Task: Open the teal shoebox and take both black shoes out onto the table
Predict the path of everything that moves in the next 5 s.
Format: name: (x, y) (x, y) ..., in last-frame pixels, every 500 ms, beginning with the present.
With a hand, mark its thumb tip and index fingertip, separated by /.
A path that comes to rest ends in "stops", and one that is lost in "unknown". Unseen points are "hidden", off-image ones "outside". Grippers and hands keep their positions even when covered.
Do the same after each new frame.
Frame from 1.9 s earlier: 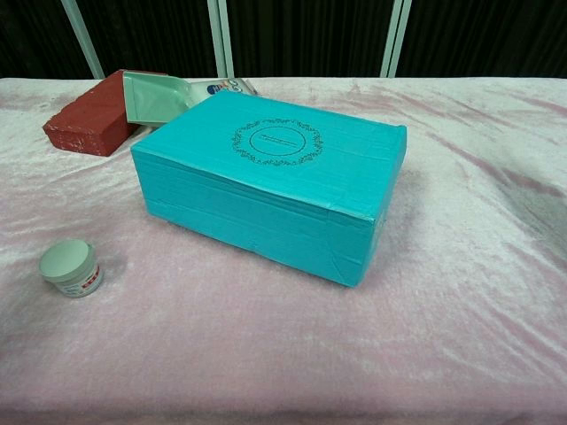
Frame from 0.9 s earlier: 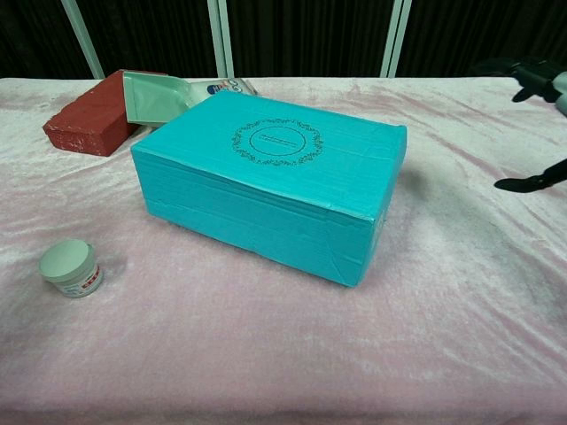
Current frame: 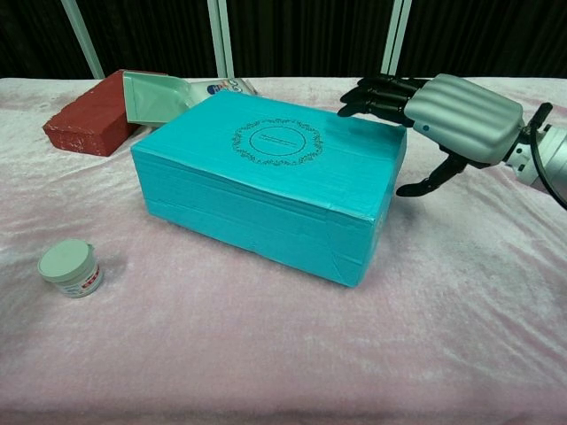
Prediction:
teal shoebox: (273, 182) (273, 182) (270, 178) (269, 175) (273, 168) (290, 146) (301, 136) (305, 134) (302, 150) (299, 161) (299, 161)
black shoe: hidden hidden hidden hidden hidden (285, 186) (286, 182) (293, 179) stops
right robot hand: (398, 192)/(339, 114) (387, 186)/(338, 117) (382, 190)/(338, 134) (383, 181)/(359, 139) (391, 165)/(375, 130) (407, 150)/(410, 122) (420, 116)/(424, 125) (439, 92)/(441, 114) (469, 76)/(476, 92) (522, 74)/(537, 90) outside

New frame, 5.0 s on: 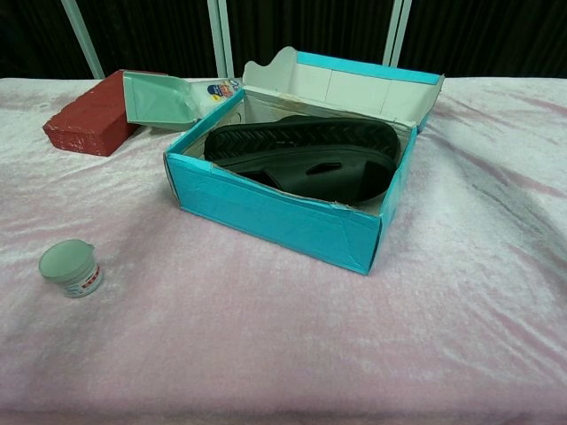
black shoe: (297, 179) (297, 179) (297, 179) (298, 183) (310, 153) (285, 71) (128, 27) (65, 129) (30, 182) (25, 192) (25, 194)
left robot hand: outside (244, 148)/(283, 87) (298, 180)/(327, 127) (322, 199)/(341, 151) (341, 153)/(348, 108) (326, 23)/(319, 0) outside (67, 176)/(83, 135) (103, 155)/(120, 107) (173, 128)/(194, 60) (261, 156)/(289, 97)

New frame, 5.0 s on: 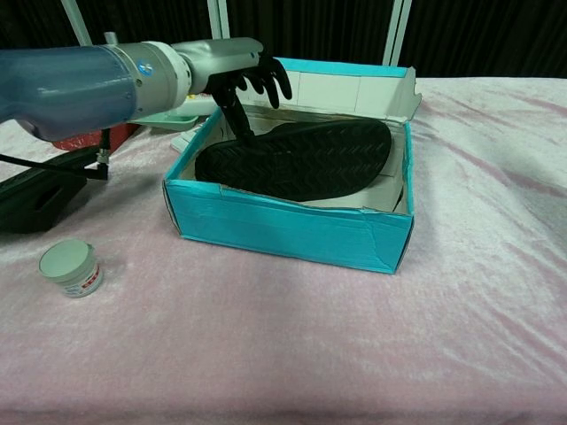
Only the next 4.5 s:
teal shoebox: (299, 167) (306, 169) (315, 172) (338, 180) (338, 180) (341, 176) stops
black shoe: (297, 160) (304, 163) (308, 168) (328, 182) (319, 178) (334, 143) (350, 88) (227, 60) (113, 125) (111, 169)
left robot hand: (261, 156)/(289, 97) (293, 174)/(313, 116) (299, 192)/(320, 131) (317, 214)/(346, 153) (300, 192)/(327, 149) (322, 137)/(336, 103) (332, 62)/(334, 38) (204, 30)/(203, 5) (91, 101)/(94, 73) (45, 138)/(31, 99)

